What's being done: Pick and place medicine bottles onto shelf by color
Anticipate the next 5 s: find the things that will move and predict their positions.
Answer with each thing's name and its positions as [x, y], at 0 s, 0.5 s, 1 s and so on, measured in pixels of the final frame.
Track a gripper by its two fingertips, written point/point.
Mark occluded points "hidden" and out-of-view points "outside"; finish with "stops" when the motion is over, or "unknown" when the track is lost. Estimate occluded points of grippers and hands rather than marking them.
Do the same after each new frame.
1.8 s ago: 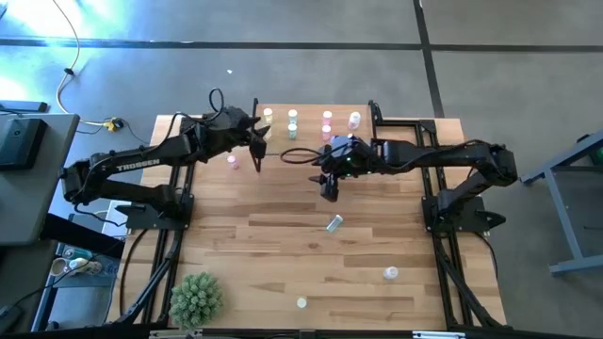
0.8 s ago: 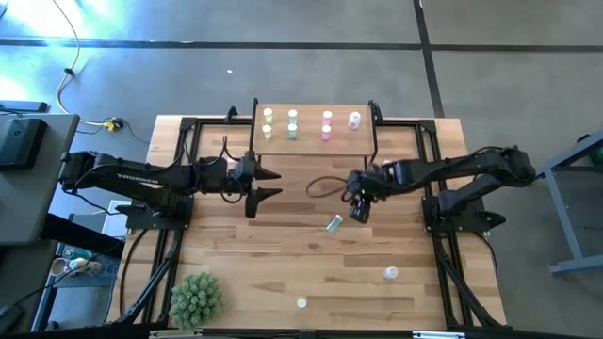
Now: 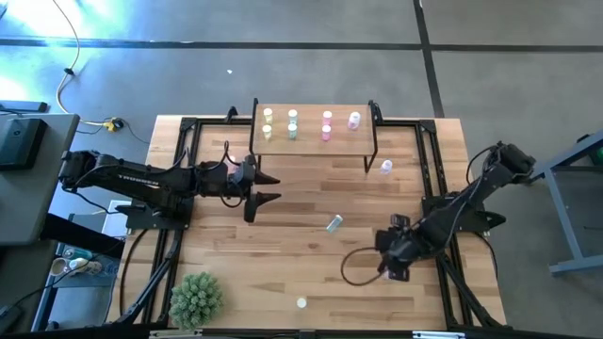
lavender medicine bottle: [390, 273] [390, 273] [390, 273] [390, 273] [390, 273] [382, 273] [373, 272] [351, 246] [346, 191] [357, 144] [358, 132]
robot's right gripper: [385, 258]/[386, 245] [400, 275]/[399, 260] [397, 278]/[398, 263] [392, 278]/[394, 264] [389, 279]/[392, 265] [389, 275]/[391, 268] [377, 278]/[379, 270] [346, 255]/[348, 248] [340, 190]/[344, 183] [357, 140]/[363, 134] [358, 134]/[363, 129]

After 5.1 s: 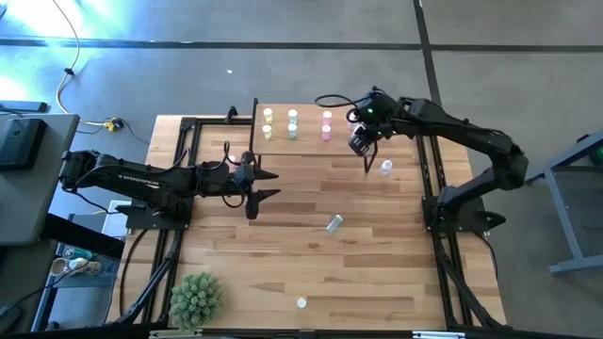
robot's right gripper: [357, 134]/[362, 129] [352, 138]/[357, 132] [350, 137]/[355, 131] [350, 138]/[357, 130] [359, 143]/[366, 134] [358, 180]/[364, 170] [351, 200]/[359, 192] [350, 208]/[359, 203] [346, 213]/[355, 209] [336, 222]/[347, 223] [333, 226]/[343, 230]

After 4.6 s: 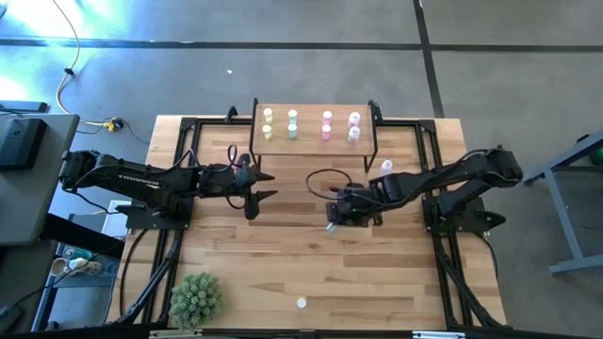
teal medicine bottle: [334, 224] [334, 224] [334, 224] [334, 224] [334, 224] [330, 225] [319, 228] [308, 231] [295, 239] [286, 239] [285, 230]
robot's left gripper: [275, 179]/[277, 191] [274, 179]/[277, 192] [274, 179]/[277, 192] [274, 180]/[276, 192] [273, 180]/[276, 192] [273, 180]/[276, 192] [274, 185]/[275, 198] [275, 196]/[274, 209] [275, 203]/[273, 215] [276, 212]/[273, 225] [279, 212]/[275, 226]
robot's right gripper: [334, 224]/[345, 225] [330, 228]/[341, 233] [327, 229]/[337, 234] [329, 221]/[339, 227] [327, 227]/[337, 232] [331, 229]/[337, 231] [330, 234]/[334, 233] [304, 242]/[307, 239] [293, 249]/[296, 245] [283, 249]/[284, 243] [283, 237]/[284, 231]

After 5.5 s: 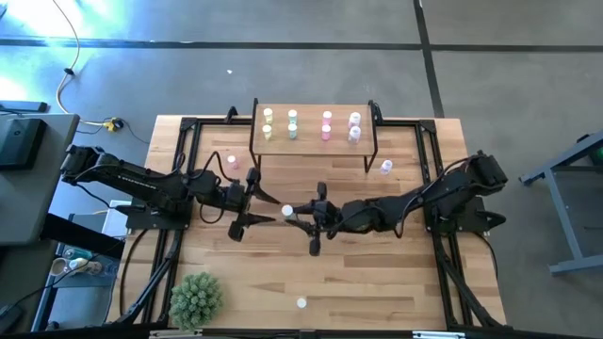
teal medicine bottle: [287, 212] [283, 208] [279, 205] [278, 205] [278, 205] [278, 205] [279, 206] [279, 203] [281, 186] [285, 178] [290, 181]
robot's left gripper: [281, 204]/[277, 219] [282, 201]/[278, 216] [282, 201]/[278, 216] [281, 202]/[279, 214] [281, 205]/[279, 212] [281, 205]/[279, 212] [281, 205]/[279, 212] [281, 205]/[279, 212] [283, 186]/[283, 192] [286, 176]/[286, 182] [289, 181]/[290, 187]
robot's right gripper: [286, 219]/[287, 212] [279, 213]/[281, 207] [275, 214]/[277, 208] [275, 214]/[276, 208] [275, 213]/[276, 206] [275, 213]/[276, 207] [277, 216]/[280, 204] [288, 215]/[291, 201] [302, 197]/[306, 183] [304, 179]/[308, 164] [304, 184]/[303, 169]

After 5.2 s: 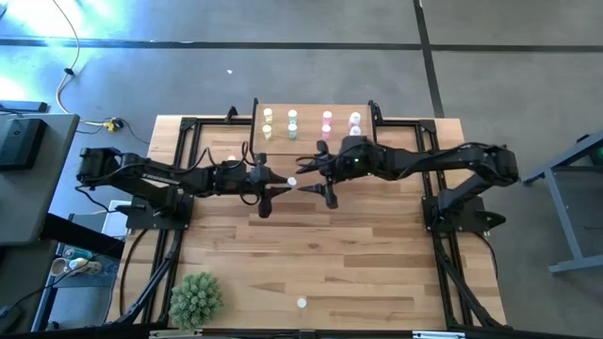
teal medicine bottle: [292, 183] [293, 184] [294, 182] [294, 181] [293, 180] [293, 179] [296, 174] [297, 140] [293, 139] stops
robot's left gripper: [291, 182]/[291, 188] [292, 184]/[293, 190] [294, 181]/[294, 187] [294, 180]/[294, 186] [294, 180]/[294, 186] [293, 176]/[294, 184] [286, 167]/[289, 181] [268, 146]/[274, 159] [272, 153]/[276, 166] stops
robot's right gripper: [299, 189]/[297, 174] [292, 189]/[291, 175] [291, 187]/[291, 173] [292, 186]/[291, 176] [292, 184]/[291, 178] [292, 183]/[292, 176] [295, 177]/[295, 171] [294, 145]/[295, 139] stops

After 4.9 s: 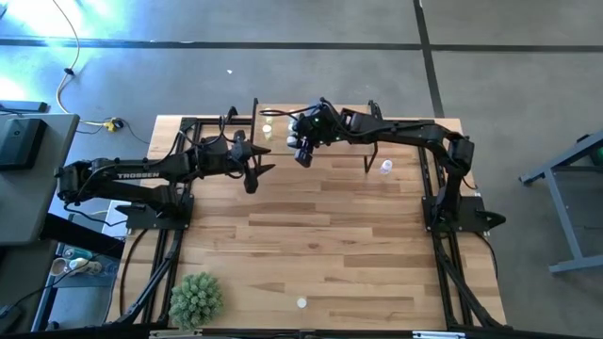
robot's left gripper: [271, 152]/[275, 165] [271, 151]/[275, 164] [271, 152]/[275, 164] [271, 152]/[275, 164] [269, 156]/[273, 168] [266, 164]/[270, 177] [242, 172]/[251, 182] [222, 174]/[234, 178] [224, 169]/[235, 172] [224, 165]/[236, 167] [225, 164]/[237, 165]
robot's right gripper: [290, 145]/[291, 140] [290, 144]/[293, 137] [290, 144]/[293, 136] [296, 143]/[299, 134] [312, 166]/[313, 158] [319, 190]/[320, 181] [320, 195]/[322, 186] [316, 194]/[318, 184] [314, 193]/[316, 184] stops

